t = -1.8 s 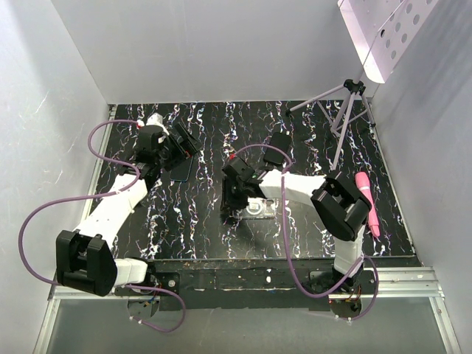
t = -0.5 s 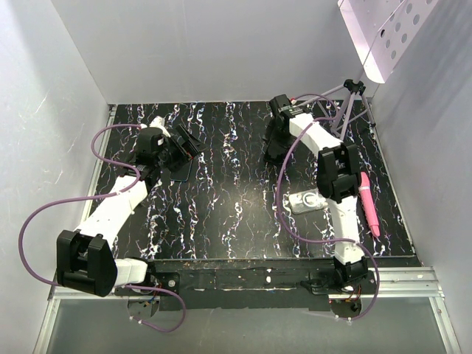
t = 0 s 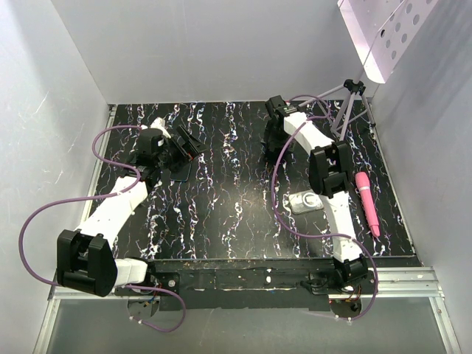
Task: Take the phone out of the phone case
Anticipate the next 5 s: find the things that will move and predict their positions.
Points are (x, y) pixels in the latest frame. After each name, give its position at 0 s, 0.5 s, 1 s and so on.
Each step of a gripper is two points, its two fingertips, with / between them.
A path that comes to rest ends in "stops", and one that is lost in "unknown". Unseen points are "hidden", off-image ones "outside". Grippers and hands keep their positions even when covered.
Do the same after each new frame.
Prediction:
black phone in dark case: (277, 148) (278, 160) (272, 176) (265, 193) (265, 202) (266, 203) (266, 203) (266, 203) (267, 202) (264, 206) (257, 210)
robot's left gripper: (192, 161)/(207, 147) (194, 162)/(209, 148) (196, 162)/(211, 149) (205, 180)/(220, 171) (200, 195)/(216, 187) (200, 196)/(215, 189) (199, 197)/(215, 190) (199, 199)/(215, 191) (205, 198)/(220, 190) (216, 198)/(228, 189) (233, 209)/(242, 202)
robot's right gripper: (268, 148)/(286, 154) (269, 151)/(287, 157) (271, 178)/(290, 178) (265, 184)/(265, 184) (251, 194)/(271, 191) (252, 198)/(273, 194) (256, 204)/(278, 199) (255, 203)/(275, 202) (260, 208)/(278, 200) (257, 210)/(271, 196) (249, 220)/(260, 203)

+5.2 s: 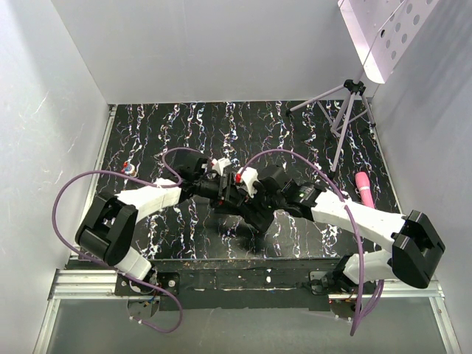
black phone in dark case: (254, 211) (252, 211) (232, 168) (239, 167) (247, 173) (252, 177) (253, 181) (259, 198) (258, 210) (258, 214) (259, 207)
robot's left gripper: (240, 213)/(247, 208) (245, 209)/(245, 208) (221, 163)/(222, 163) (237, 176)/(238, 175) (243, 181)/(243, 180) (248, 182)/(248, 181) (244, 199)/(249, 189) (218, 191)/(235, 193) (244, 211)/(250, 215) (252, 218)/(252, 218) (252, 209)/(253, 210)
robot's right gripper: (246, 219)/(257, 202) (245, 218)/(258, 202) (254, 205)/(274, 205) (256, 192)/(260, 200) (255, 184)/(258, 190) (261, 179)/(263, 185) (262, 178)/(263, 179) (270, 190)/(271, 190) (263, 202)/(264, 202) (264, 206)/(264, 206) (261, 200)/(261, 198)

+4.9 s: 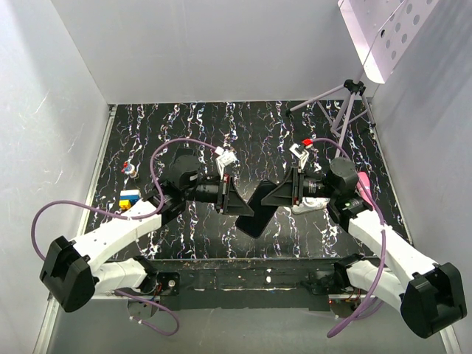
black phone in dark case: (259, 209) (260, 196) (260, 192) (261, 191) (262, 193) (262, 192) (261, 188) (255, 184) (251, 182) (249, 176) (253, 183)
robot's left gripper: (253, 212)/(253, 212) (254, 199)/(254, 199) (245, 197)/(251, 198) (240, 201)/(244, 202) (246, 210)/(247, 211) (248, 211)/(248, 211) (248, 210)/(247, 211) (244, 206)/(243, 207) (244, 212)/(243, 214) (242, 202)/(242, 204) (227, 198)/(227, 198)
robot's right gripper: (262, 201)/(261, 199) (254, 192)/(253, 192) (251, 189)/(250, 189) (254, 187)/(254, 187) (256, 189)/(255, 189) (256, 188)/(255, 188) (255, 187)/(254, 187) (248, 180)/(247, 180) (240, 181)/(238, 182) (237, 171)/(235, 172) (237, 181)/(235, 182)

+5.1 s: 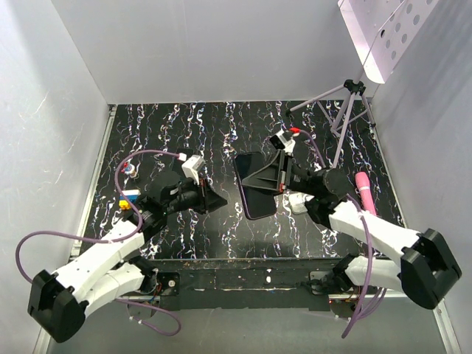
black phone in dark case: (254, 186) (258, 182) (256, 180) (255, 179) (256, 181) (253, 197) (262, 192) (262, 193) (264, 181) (263, 178) (262, 177)
robot's left gripper: (227, 200)/(227, 201) (237, 201)/(237, 209) (245, 209)/(244, 215) (252, 209)/(252, 212) (252, 210)/(252, 211) (252, 205)/(252, 205) (233, 202)/(236, 217) (246, 186)/(252, 191) (248, 205)/(249, 206) (250, 204)/(249, 208) (255, 207)/(254, 209)
robot's right gripper: (243, 181)/(241, 181) (246, 177)/(246, 178) (243, 175)/(243, 176) (243, 174)/(243, 175) (243, 174)/(243, 174) (240, 194)/(239, 195) (249, 190)/(249, 189) (250, 191)/(250, 190) (251, 175)/(252, 175) (251, 172)/(251, 172) (250, 172)/(250, 172)

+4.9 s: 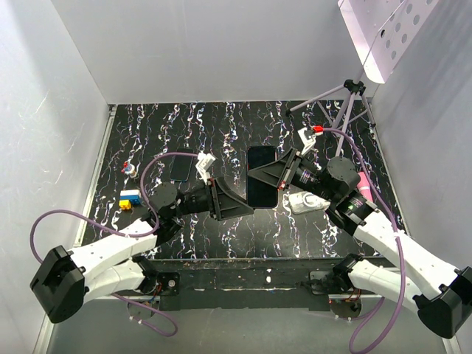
black phone in dark case: (262, 177) (262, 180) (260, 179) (255, 182) (253, 189) (252, 182) (255, 179) (261, 186) (261, 192) (256, 193) (242, 188)
robot's left gripper: (254, 207)/(253, 209) (259, 205)/(259, 206) (257, 209)/(257, 210) (254, 213)/(254, 214) (253, 220)/(252, 223) (253, 214)/(253, 217) (239, 207)/(242, 209) (228, 195)/(236, 208) (248, 177)/(253, 178) (252, 169)/(253, 169) (238, 163)/(238, 163)
robot's right gripper: (250, 172)/(250, 172) (249, 175)/(250, 175) (246, 174)/(246, 174) (242, 179)/(240, 179) (242, 185)/(239, 186) (239, 179)/(238, 181) (237, 176)/(236, 177) (249, 182)/(249, 182) (248, 188)/(249, 188) (244, 191)/(244, 190) (249, 209)/(251, 204)

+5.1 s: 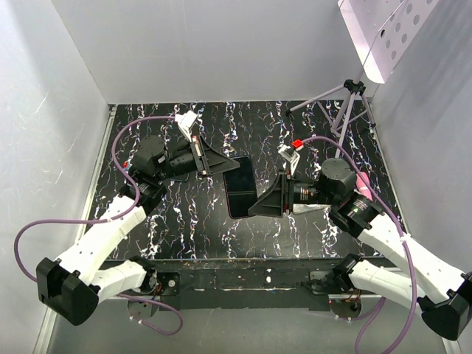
black phone in dark case: (240, 187) (240, 180) (240, 179) (239, 179) (238, 182) (230, 181) (232, 180) (234, 181) (234, 179) (234, 177) (232, 173)
robot's left gripper: (238, 163)/(238, 163) (238, 156)/(238, 156) (238, 156)/(238, 155) (239, 156)/(238, 156) (240, 159)/(239, 159) (240, 154)/(240, 153) (247, 158)/(246, 157) (243, 158)/(243, 157) (242, 156)/(242, 155) (242, 155)/(242, 154) (239, 151)/(239, 150)
robot's right gripper: (249, 211)/(251, 206) (248, 215)/(248, 212) (247, 213)/(246, 211) (244, 214)/(244, 213) (238, 222)/(239, 219) (229, 217)/(231, 212) (248, 197)/(248, 197) (250, 205)/(254, 202) (242, 208)/(244, 205) (239, 206)/(241, 204) (242, 201)/(243, 201)

